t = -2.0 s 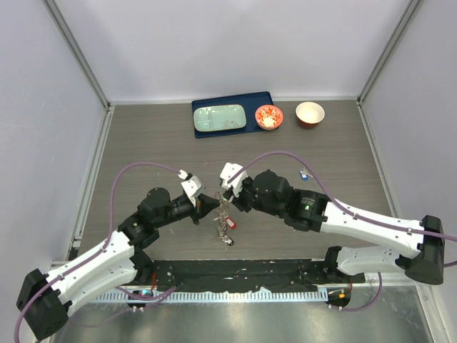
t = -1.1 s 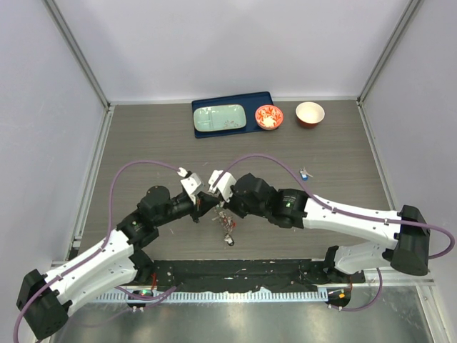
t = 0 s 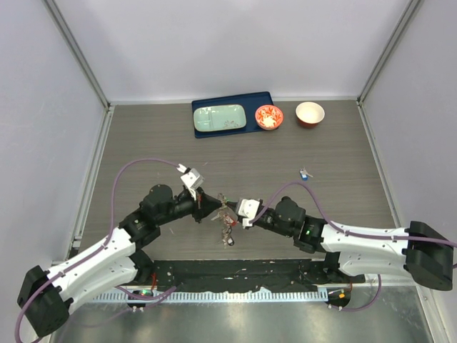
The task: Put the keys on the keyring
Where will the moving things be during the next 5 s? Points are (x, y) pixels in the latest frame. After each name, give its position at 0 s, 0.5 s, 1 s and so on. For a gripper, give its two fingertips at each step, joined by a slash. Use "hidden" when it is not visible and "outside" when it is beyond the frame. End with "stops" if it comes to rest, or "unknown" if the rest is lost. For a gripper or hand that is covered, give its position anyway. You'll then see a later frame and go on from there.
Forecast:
robot's right gripper: (227, 202)/(227, 202) (228, 203)/(232, 194) (222, 200)/(226, 190) (221, 203)/(225, 194) (221, 199)/(221, 198) (225, 200)/(225, 200) (227, 197)/(227, 197) (223, 194)/(228, 186) (227, 200)/(231, 193) (225, 206)/(229, 200) (223, 203)/(224, 201)

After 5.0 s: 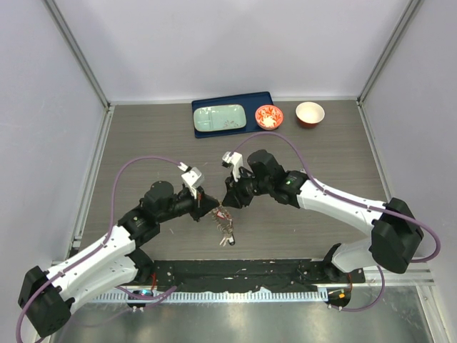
large metal keyring with tagged keys: (224, 219) (224, 217) (225, 214) (229, 215) (229, 215) (230, 216) (232, 218) (233, 218) (232, 218) (227, 215) (221, 213)
robot's left gripper: (218, 202)/(218, 202) (214, 200)/(215, 200) (213, 198)/(216, 201) (219, 196)/(224, 203) (229, 201)/(230, 206) (230, 199)/(232, 206) (231, 202)/(232, 207) (232, 207)/(232, 207) (227, 202)/(227, 203) (222, 201)/(222, 201) (213, 196)/(213, 196)
robot's right gripper: (223, 204)/(225, 201) (226, 200)/(226, 200) (228, 197)/(228, 197) (230, 199)/(230, 199) (230, 201)/(230, 201) (230, 203)/(230, 203) (232, 204)/(232, 204) (234, 205)/(234, 205) (239, 203)/(239, 203) (239, 206)/(239, 206) (242, 201)/(242, 201)

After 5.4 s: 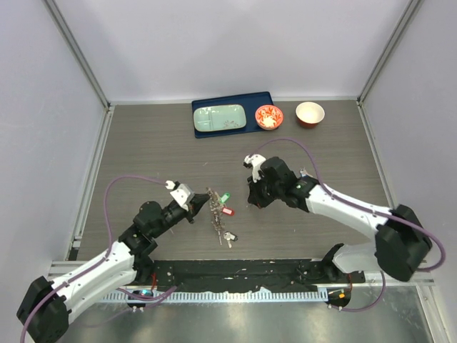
large metal keyring with tagged keys: (216, 211) (216, 211) (216, 210) (216, 210) (216, 210) (222, 211) (226, 214) (232, 216) stops
robot's left gripper: (208, 195)/(208, 195) (206, 196)/(206, 197) (206, 197)/(206, 197) (203, 196)/(204, 196) (205, 197)/(205, 197) (208, 200)/(208, 200) (209, 206)/(209, 206) (210, 213)/(210, 213) (206, 198)/(217, 206) (186, 194)/(205, 199) (187, 201)/(204, 205)
robot's right gripper: (250, 200)/(250, 200) (246, 199)/(249, 198) (244, 193)/(254, 186) (255, 183)/(270, 178) (287, 168)/(307, 173) (285, 164)/(299, 167) (243, 187)/(254, 181) (242, 194)/(253, 187) (239, 200)/(249, 193) (225, 208)/(234, 199) (221, 211)/(228, 202)

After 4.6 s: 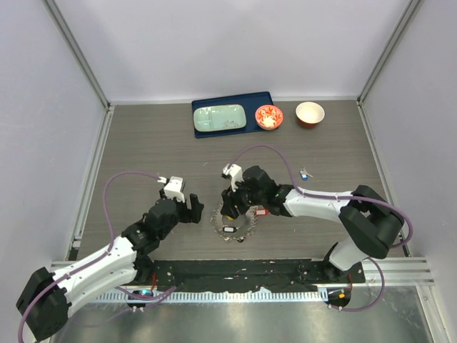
large metal keyring with tagged keys: (233, 219) (234, 219) (234, 219) (235, 219) (234, 219) (234, 219) (234, 218) (232, 217) (228, 210) (226, 211) (226, 217)
robot's left gripper: (183, 200)/(202, 204) (193, 207)/(208, 211) (202, 212)/(215, 216) (204, 210)/(217, 214) (203, 207)/(216, 211) (203, 206)/(217, 210) (203, 206)/(217, 210) (203, 204)/(216, 209) (198, 196)/(211, 204) (208, 201)/(217, 216) (225, 208)/(228, 218)
robot's right gripper: (222, 212)/(229, 204) (224, 208)/(232, 200) (238, 204)/(247, 197) (246, 218)/(252, 213) (249, 231)/(254, 226) (248, 234)/(253, 230) (248, 236)/(252, 232) (250, 234)/(250, 234) (243, 215)/(243, 215) (236, 207)/(236, 207) (235, 211)/(235, 211)

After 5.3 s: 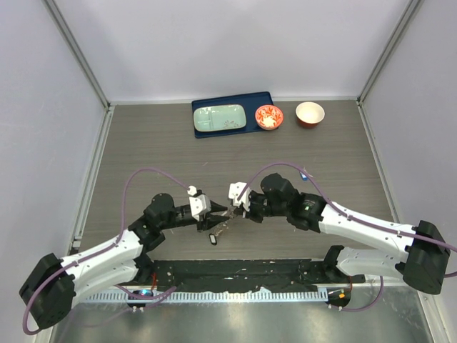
robot's left gripper: (227, 209)/(229, 217) (228, 208)/(230, 215) (231, 208)/(232, 213) (231, 210)/(232, 213) (233, 213)/(233, 213) (218, 207)/(218, 207) (214, 202)/(214, 202) stops
robot's right gripper: (235, 211)/(235, 211) (234, 213)/(234, 213) (234, 214)/(234, 214) (234, 214)/(234, 214) (236, 214)/(236, 213) (246, 186)/(265, 170) (295, 164)/(317, 166) (305, 162)/(316, 164) (305, 157)/(311, 157) (301, 166)/(306, 167) (302, 168)/(305, 168)

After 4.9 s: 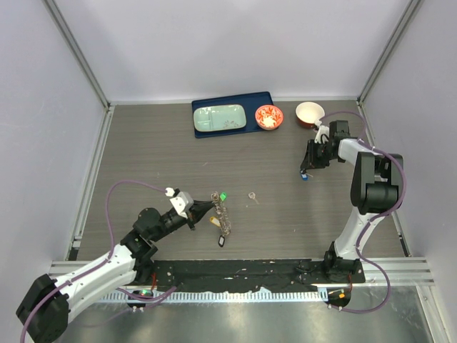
large metal keyring with tagged keys: (221, 214) (221, 214) (222, 215) (224, 219) (227, 223) (232, 223) (235, 222) (235, 223) (234, 225) stops
key with blue tag: (305, 174) (303, 175) (283, 169) (256, 185) (242, 206) (239, 211) (238, 210) (238, 211) (239, 212) (238, 215) (237, 216)
robot's left gripper: (213, 202)/(213, 202) (213, 202)/(213, 202) (215, 204)/(215, 205) (220, 210)/(220, 210) (226, 212)/(226, 212) (231, 210)/(231, 210) (234, 209)/(234, 210) (234, 210)/(234, 210) (233, 213)/(233, 214) stops
robot's right gripper: (302, 168)/(305, 168) (302, 168)/(303, 168) (287, 165)/(287, 165) (253, 180)/(253, 180) (243, 200)/(243, 200) (240, 205)/(240, 205) (239, 207)/(239, 207) (239, 208)/(239, 208) (240, 208)/(240, 208) (238, 212)/(238, 212) (237, 213)/(237, 213)

